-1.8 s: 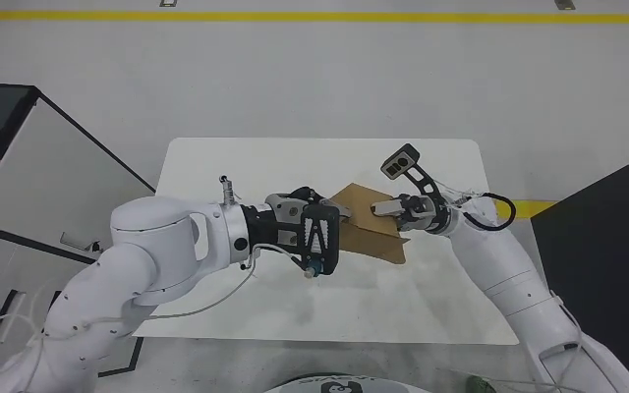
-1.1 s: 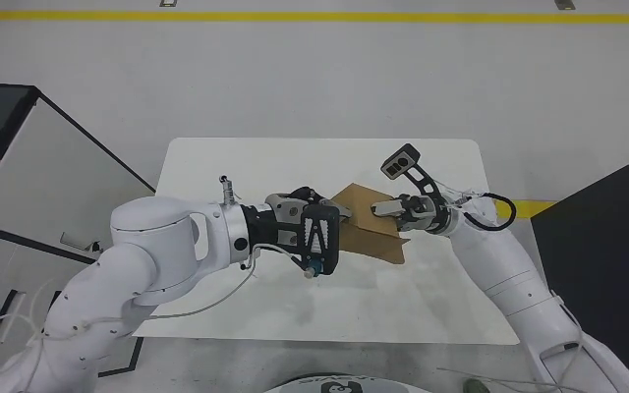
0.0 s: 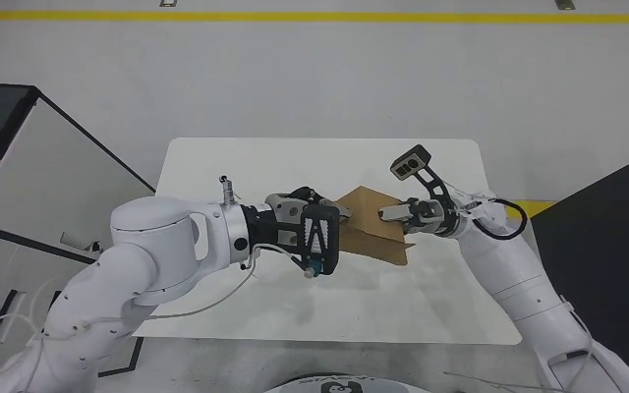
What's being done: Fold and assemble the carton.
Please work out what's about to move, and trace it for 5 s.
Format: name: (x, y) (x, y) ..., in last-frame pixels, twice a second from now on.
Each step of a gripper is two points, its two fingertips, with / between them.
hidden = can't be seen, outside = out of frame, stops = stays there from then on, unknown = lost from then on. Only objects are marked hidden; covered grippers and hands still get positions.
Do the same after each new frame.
brown cardboard carton: (371, 225) (375, 224) (378, 225) (378, 225) (378, 225) (378, 225) (378, 224) (378, 223) (379, 221) (384, 220) (386, 219)
robot's left gripper: (348, 209)/(348, 209) (348, 209)/(348, 209) (353, 213)/(353, 214) (357, 217)/(357, 217) (354, 216)/(354, 217) (359, 221)/(359, 222) (365, 223)/(365, 224) (366, 222)/(366, 223) (351, 204)/(351, 205) (338, 173)/(340, 212) (282, 133)/(305, 224)
robot's right gripper: (375, 219)/(374, 220) (381, 219)/(380, 219) (383, 219)/(383, 220) (385, 222)/(384, 223) (385, 222)/(384, 222) (383, 222)/(382, 223) (382, 224)/(381, 224) (381, 224)/(381, 224) (386, 218)/(385, 218) (396, 217)/(395, 217) (399, 216)/(398, 217)

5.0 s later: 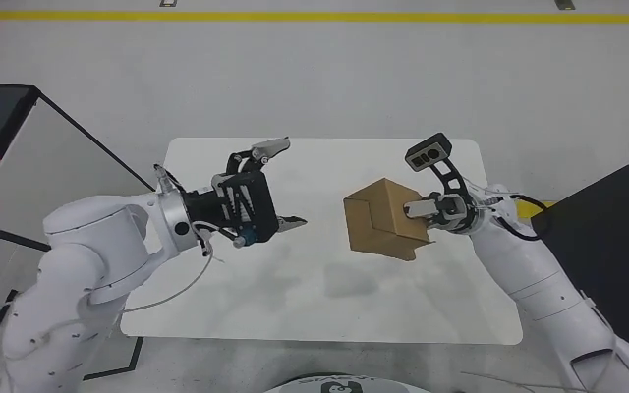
brown cardboard carton: (386, 219) (391, 208) (394, 187) (398, 171) (396, 154) (389, 150) (368, 170) (360, 184) (351, 195) (344, 204) (343, 212)
robot's left gripper: (282, 133)/(305, 224) (260, 136)/(284, 226) (260, 136)/(284, 226) (260, 136)/(284, 226) (224, 133)/(259, 223) (205, 151)/(239, 244) stops
robot's right gripper: (399, 216)/(398, 217) (402, 210)/(401, 210) (386, 191)/(386, 191) (376, 186)/(376, 186) (374, 176)/(375, 175) (369, 174)/(369, 174) (357, 196)/(357, 195) (352, 206)/(352, 205) (348, 213)/(348, 212) (345, 222)/(345, 221) (346, 228)/(346, 227)

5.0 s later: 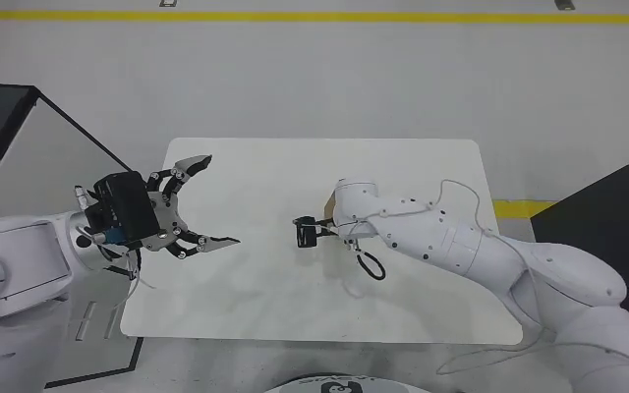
robot's left gripper: (205, 151)/(239, 244) (205, 151)/(239, 244) (205, 151)/(239, 244) (205, 151)/(239, 244) (205, 151)/(239, 244) (205, 151)/(239, 244) (205, 151)/(239, 244) (205, 151)/(239, 244) (226, 171)/(254, 257) (239, 190)/(268, 262) (258, 204)/(277, 239)
robot's right gripper: (346, 228)/(346, 227) (340, 234)/(339, 233) (337, 242)/(336, 223) (333, 247)/(332, 204) (334, 260)/(345, 203) (329, 253)/(344, 202) (343, 242)/(348, 213) (362, 221)/(361, 210) (362, 222)/(361, 210) (385, 218)/(379, 210) (383, 214)/(381, 209)

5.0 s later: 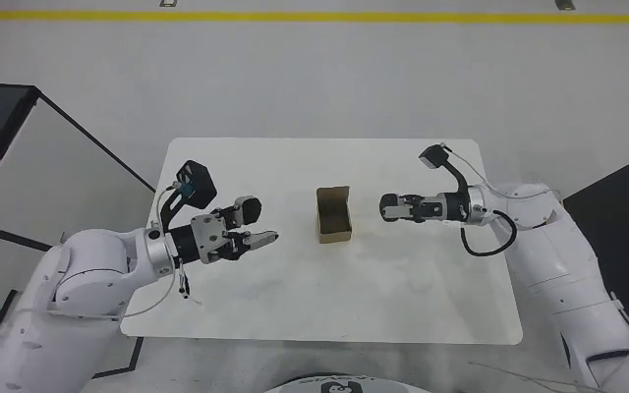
robot's left gripper: (258, 204)/(277, 239) (298, 233)/(298, 233) (305, 224)/(305, 224) (312, 216)/(312, 216) (308, 214)/(309, 214) (314, 214)/(314, 214) (319, 217)/(319, 217) (324, 216)/(324, 216) (329, 213)/(329, 213) stops
robot's right gripper: (383, 214)/(381, 209) (370, 214)/(370, 214) (366, 213)/(366, 213) (363, 209)/(363, 210) (356, 214)/(356, 214) (353, 210)/(354, 210) (346, 211)/(346, 211) (343, 211)/(343, 211) (340, 211)/(340, 211) stops

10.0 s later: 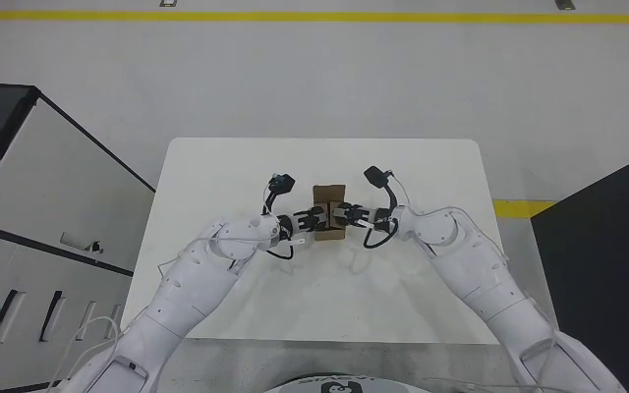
robot's left gripper: (327, 216)/(327, 216) (327, 215)/(327, 215) (316, 212)/(334, 213) (308, 220)/(334, 224) (311, 228)/(335, 234) (318, 234)/(341, 239) (307, 221)/(330, 222) (301, 210)/(321, 209) (298, 214)/(322, 213) (307, 210)/(332, 210) (301, 208)/(325, 206)
robot's right gripper: (335, 214)/(335, 214) (334, 213)/(334, 213) (339, 204)/(346, 209) (362, 186)/(366, 201) (365, 166)/(368, 183) (340, 159)/(344, 178) (337, 167)/(339, 189) (339, 172)/(339, 196) (337, 171)/(338, 193) (338, 176)/(339, 198) (349, 170)/(349, 192)

